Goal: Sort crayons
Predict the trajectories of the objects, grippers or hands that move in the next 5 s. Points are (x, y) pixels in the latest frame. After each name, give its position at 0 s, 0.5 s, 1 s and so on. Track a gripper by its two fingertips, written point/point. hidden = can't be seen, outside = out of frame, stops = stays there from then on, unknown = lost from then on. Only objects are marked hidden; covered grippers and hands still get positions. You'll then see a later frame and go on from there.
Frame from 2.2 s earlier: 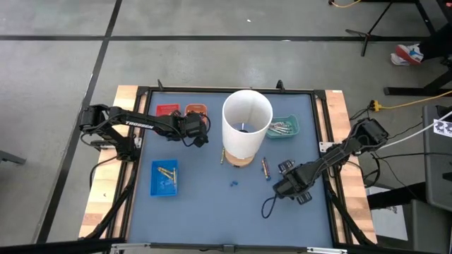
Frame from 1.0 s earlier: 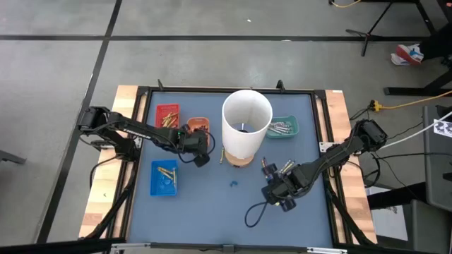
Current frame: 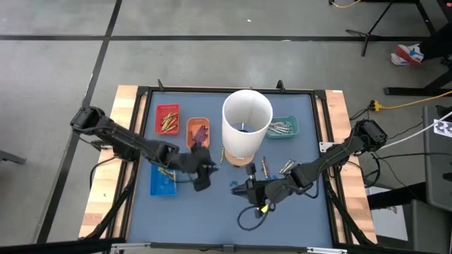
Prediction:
purple crayon: (231, 191) (227, 188) (222, 184) (220, 183) (220, 183) (222, 183) (206, 159) (203, 139) (203, 134) stops
robot's left gripper: (217, 165)/(218, 169) (223, 184)/(222, 189) (224, 184)/(223, 189) (225, 182)/(225, 185) (225, 183)/(225, 184) (221, 184)/(221, 184) (206, 160)/(207, 161) (198, 134)/(198, 134) stops
robot's right gripper: (233, 192)/(233, 191) (226, 193)/(226, 192) (222, 187)/(222, 185) (222, 186)/(221, 185) (222, 186)/(221, 184) (225, 194)/(224, 184) (246, 193)/(244, 184) (248, 194)/(246, 186) (250, 193)/(249, 185) (267, 185)/(267, 177) (286, 173)/(285, 165)

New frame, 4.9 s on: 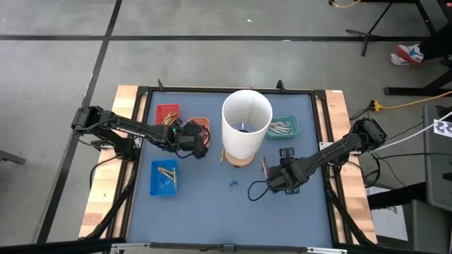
robot's left gripper: (196, 132)/(200, 136) (196, 132)/(200, 136) (196, 132)/(200, 136) (196, 132)/(200, 136) (196, 132)/(200, 136) (196, 132)/(200, 136) (196, 132)/(200, 136) (196, 132)/(200, 136) (200, 135)/(204, 139) (206, 145)/(209, 150) (207, 165)/(209, 171)
robot's right gripper: (285, 173)/(284, 165) (297, 170)/(295, 162) (297, 170)/(294, 163) (295, 168)/(293, 161) (292, 171)/(288, 164) (290, 177)/(287, 170) (292, 176)/(289, 170) (291, 174)/(290, 173) (286, 176)/(285, 176) (271, 182)/(270, 181) (237, 190)/(236, 189)

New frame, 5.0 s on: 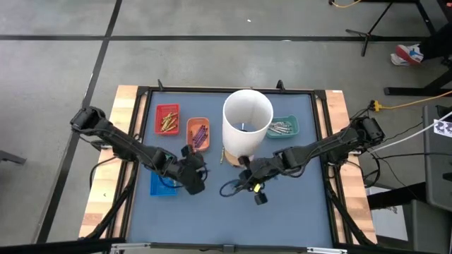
gold crayon: (235, 186) (220, 182) (219, 181) (218, 181) (218, 181) (219, 179) (220, 175) (221, 171) hidden (172, 125) hidden
robot's left gripper: (207, 165)/(209, 171) (218, 175)/(219, 182) (221, 181)/(220, 188) (223, 179)/(222, 186) (223, 181)/(223, 182) (223, 181)/(223, 182) (221, 181)/(221, 182) (221, 175)/(221, 176) (198, 159)/(198, 159) (174, 131)/(175, 132) (166, 120)/(167, 121)
robot's right gripper: (237, 190)/(236, 189) (220, 185)/(220, 183) (219, 182)/(219, 181) (219, 180)/(218, 178) (219, 180)/(218, 178) (219, 180)/(218, 178) (222, 186)/(220, 177) (249, 191)/(248, 184) (265, 200)/(262, 193) stops

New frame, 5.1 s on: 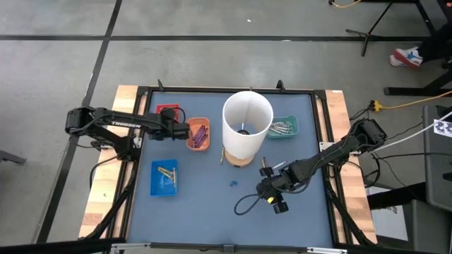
robot's left gripper: (165, 121)/(167, 122) (167, 123)/(173, 125) (190, 135)/(194, 136) (208, 159)/(212, 161) (217, 165)/(220, 168) (220, 161)/(223, 163) stops

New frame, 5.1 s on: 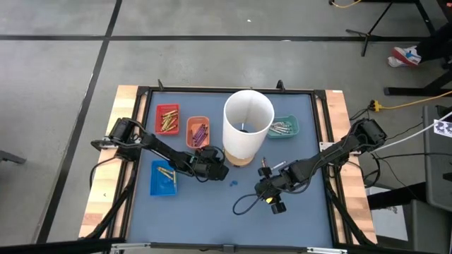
gold crayon: (223, 156) (225, 155) (225, 156) (222, 160) (214, 160) (194, 142) (174, 124) (173, 119) stops
robot's left gripper: (221, 160)/(223, 161) (221, 160)/(221, 160) (219, 160)/(219, 160) (219, 167)/(219, 167) (211, 167)/(211, 167) (181, 137)/(182, 137) (167, 122)/(167, 122) (166, 119)/(167, 120) (165, 119)/(170, 120) stops
robot's right gripper: (261, 200)/(259, 193) (261, 200)/(259, 193) (262, 200)/(260, 193) (268, 198)/(265, 191) (275, 194)/(273, 187) (275, 194)/(273, 187) (276, 194)/(273, 187) (279, 178)/(277, 171) (284, 168)/(283, 162) (280, 166)/(280, 160) (280, 166)/(279, 160)

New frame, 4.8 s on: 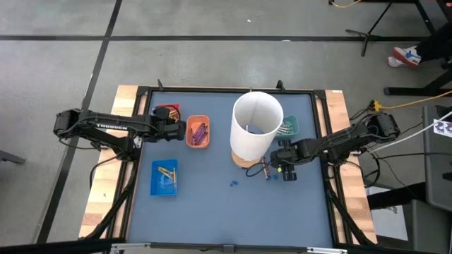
robot's right gripper: (280, 165)/(279, 159) (280, 165)/(279, 161) (280, 163)/(280, 162) (285, 148)/(285, 147) (288, 136)/(288, 135) (288, 129)/(288, 127) (292, 126)/(292, 122) (291, 148)/(292, 143) (283, 159)/(285, 155) (288, 159)/(290, 155) (293, 166)/(296, 162)

